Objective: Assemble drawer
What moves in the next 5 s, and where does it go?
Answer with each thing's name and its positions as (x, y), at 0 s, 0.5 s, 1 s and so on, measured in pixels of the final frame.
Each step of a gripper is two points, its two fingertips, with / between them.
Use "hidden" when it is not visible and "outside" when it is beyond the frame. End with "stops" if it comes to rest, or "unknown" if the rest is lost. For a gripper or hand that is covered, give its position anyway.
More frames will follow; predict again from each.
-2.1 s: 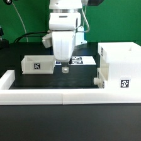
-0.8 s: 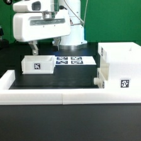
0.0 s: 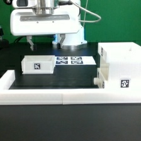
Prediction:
white drawer with knob: (38, 64) (38, 64) (38, 64) (38, 64) (38, 64) (38, 64) (38, 64) (38, 64) (43, 60) (51, 57) (52, 58)
gripper: (36, 50)/(57, 49) (37, 52)/(57, 51) (41, 56)/(60, 55) (42, 59)/(60, 58) (43, 65)/(61, 64) (43, 65)/(60, 64) (50, 65)/(53, 65) (50, 65)/(52, 65) (55, 58)/(57, 58) (62, 55)/(65, 55) (62, 56)/(64, 55)

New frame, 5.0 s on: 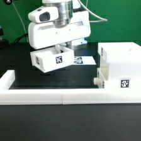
white drawer with knob: (52, 58) (61, 62) (66, 62) (71, 61) (75, 63) (78, 64) (85, 63) (86, 65) (86, 66) (87, 67) (89, 67)
gripper: (62, 56)/(64, 55) (61, 59)/(62, 58) (59, 60)/(60, 59) (62, 60)/(62, 59) (65, 62)/(65, 61) (67, 63)/(67, 62) (71, 63)/(71, 62) (72, 64)/(72, 63) (74, 65)/(74, 65) (74, 66)/(74, 65) (78, 66)/(78, 65)

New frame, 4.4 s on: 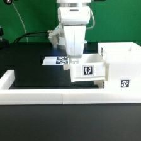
white drawer with knob: (87, 67) (89, 67) (90, 67) (92, 67) stops
gripper: (74, 66)/(74, 65) (78, 66)/(78, 65) (79, 66)/(78, 65) (81, 66)/(81, 65) (81, 66)/(81, 65) (83, 66)/(83, 65) (83, 66)/(83, 63) (82, 56)/(80, 51) (57, 51)/(57, 46) (50, 66)/(51, 58) (62, 72)/(62, 64)

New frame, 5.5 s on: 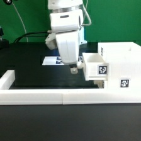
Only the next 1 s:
white drawer with knob: (100, 66) (108, 66) (116, 66)
gripper: (75, 72)/(75, 63) (88, 72)/(88, 63) (90, 71)/(91, 61)

